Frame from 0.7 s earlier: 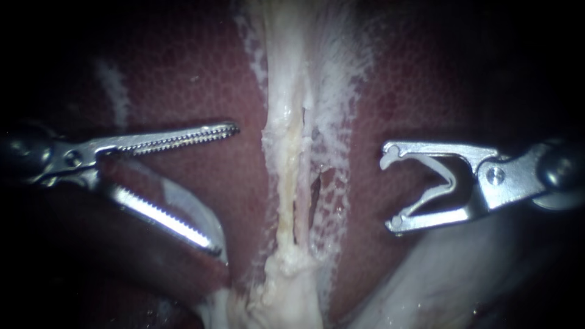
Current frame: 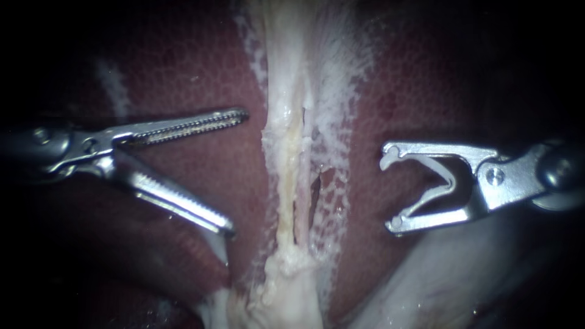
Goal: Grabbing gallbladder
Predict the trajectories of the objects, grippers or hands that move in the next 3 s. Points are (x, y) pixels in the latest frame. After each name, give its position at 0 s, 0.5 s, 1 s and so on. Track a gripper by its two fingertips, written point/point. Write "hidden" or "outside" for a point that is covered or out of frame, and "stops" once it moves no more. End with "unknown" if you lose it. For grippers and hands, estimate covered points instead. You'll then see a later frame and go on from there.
left gripper: (246, 114)/(233, 233) (271, 114)/(260, 229) (267, 108)/(257, 219) (269, 109)/(266, 215) (283, 118)/(288, 201) (286, 121)/(293, 164) (286, 129)/(288, 138)

